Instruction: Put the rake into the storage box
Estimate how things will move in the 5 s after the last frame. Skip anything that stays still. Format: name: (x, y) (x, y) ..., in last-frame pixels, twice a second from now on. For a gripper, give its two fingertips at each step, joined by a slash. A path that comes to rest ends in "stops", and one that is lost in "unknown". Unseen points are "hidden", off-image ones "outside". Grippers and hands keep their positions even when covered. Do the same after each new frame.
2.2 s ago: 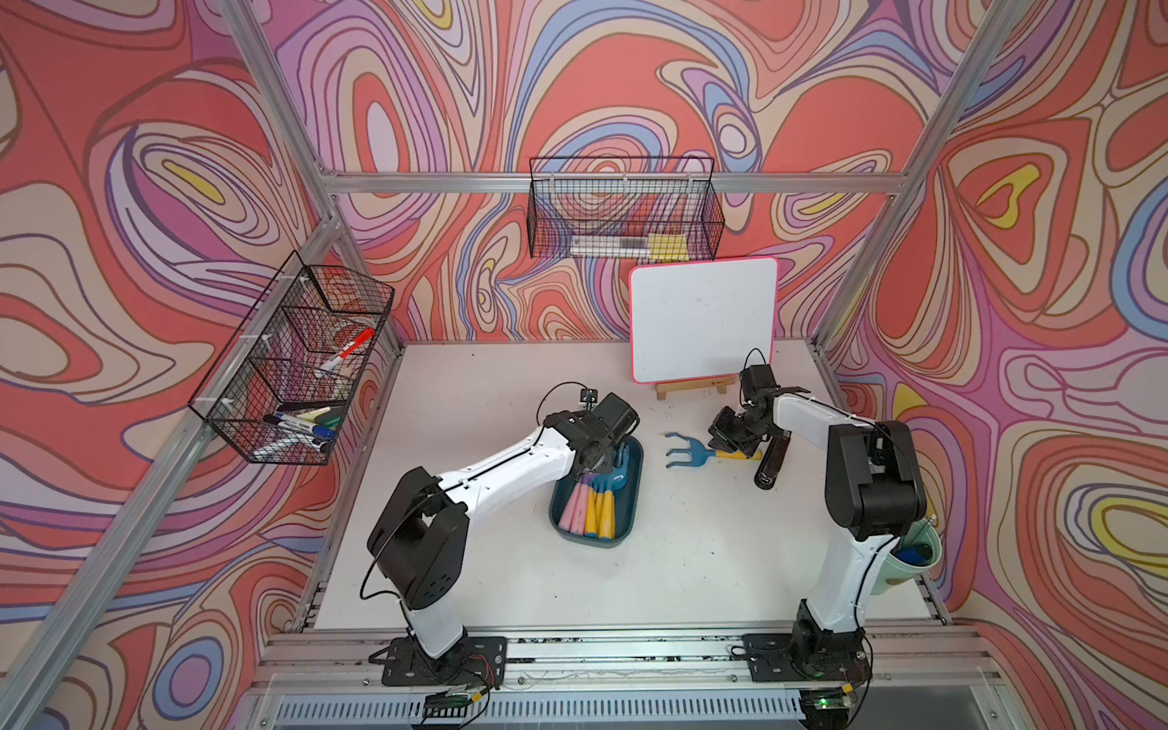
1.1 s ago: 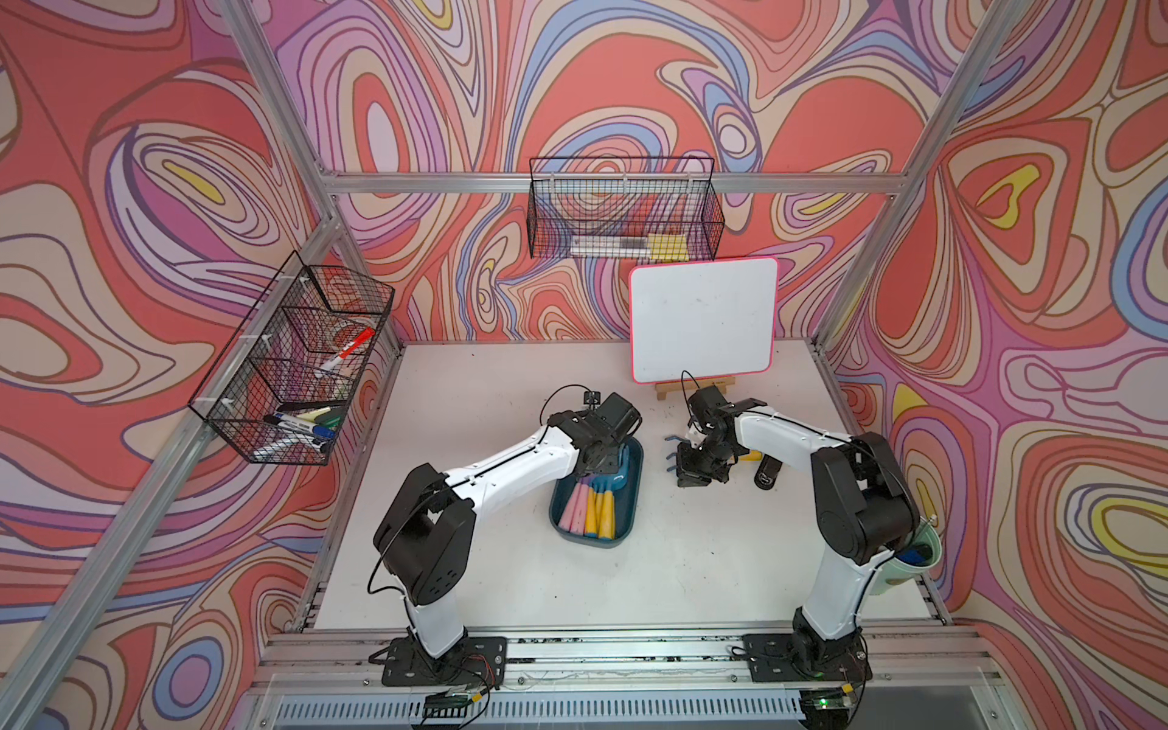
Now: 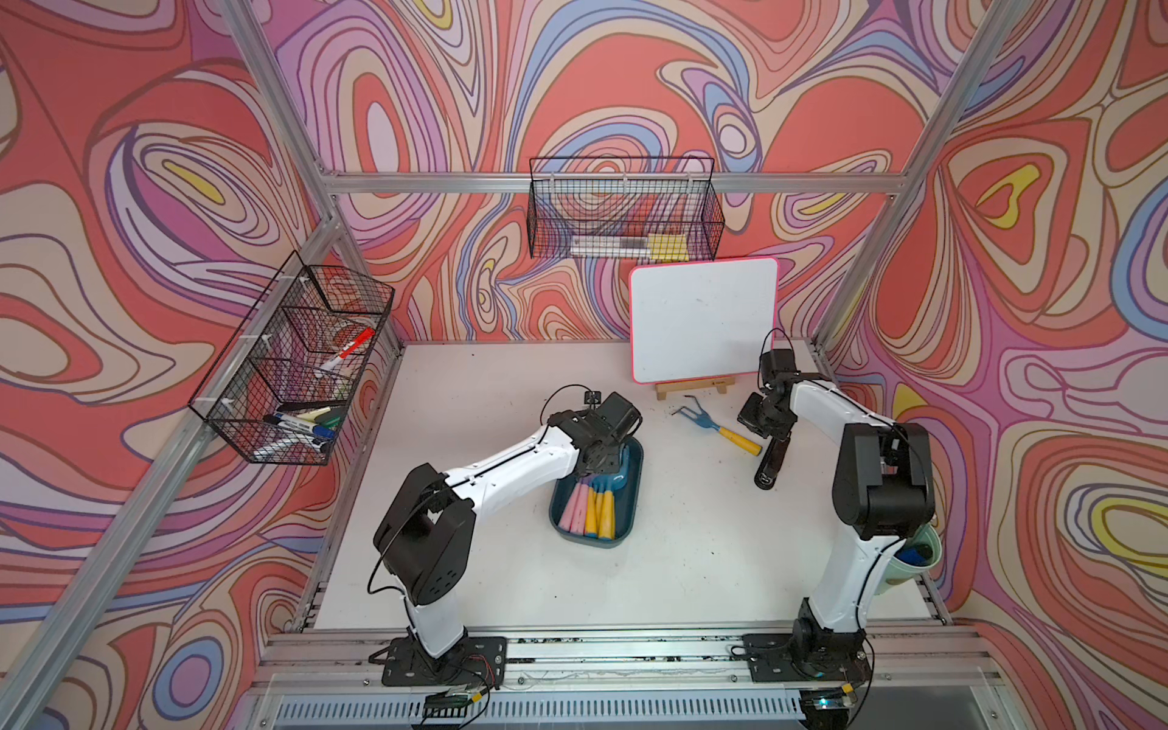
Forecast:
blue rake with yellow handle: (719, 427) (710, 435) (704, 442) (706, 442) (705, 440) (709, 439) (715, 445) (701, 447) (687, 440) (681, 437) (673, 439)
robot's left gripper: (586, 457)/(601, 457) (588, 452)/(609, 452) (609, 447)/(632, 449) (661, 442)/(684, 445) (640, 448)/(664, 452) (638, 446)/(663, 449) (638, 446)/(662, 448) (646, 437)/(671, 438) (666, 438)/(689, 438) stops
robot's right gripper: (753, 429)/(755, 430) (741, 451)/(743, 453) (713, 471)/(715, 473) (736, 444)/(741, 447) (715, 462)/(730, 471) (708, 463)/(722, 470) (708, 470)/(718, 474) (693, 470)/(702, 474) (678, 473)/(687, 476) (672, 464)/(681, 466) (670, 466)/(679, 468)

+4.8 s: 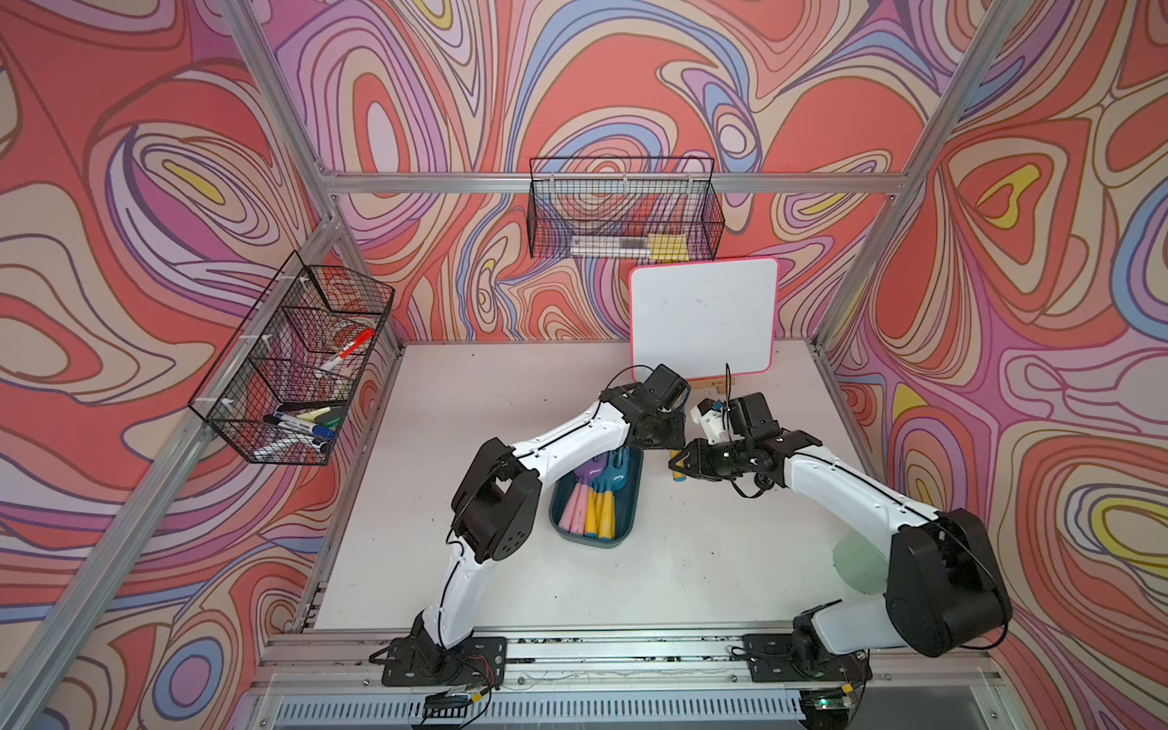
blue rake with yellow handle: (677, 436) (665, 444) (634, 457) (618, 479) (617, 492) stops
robot's left gripper: (667, 440)/(684, 440) (674, 441)/(682, 441) (631, 458)/(640, 458) (613, 481)/(621, 481) (614, 495)/(623, 496) (607, 499)/(623, 500) (592, 455)/(617, 462) (454, 436)/(502, 434) (435, 436)/(478, 437) (439, 459)/(483, 455) (441, 447)/(485, 443)
robot's right gripper: (671, 465)/(680, 467) (669, 468)/(679, 470) (673, 459)/(692, 462) (673, 459)/(692, 462) (674, 464)/(692, 467) (673, 464)/(691, 468) (717, 461)/(743, 466) (778, 454)/(808, 465) (761, 435)/(790, 442) (757, 422)/(786, 428) (740, 421)/(785, 426)

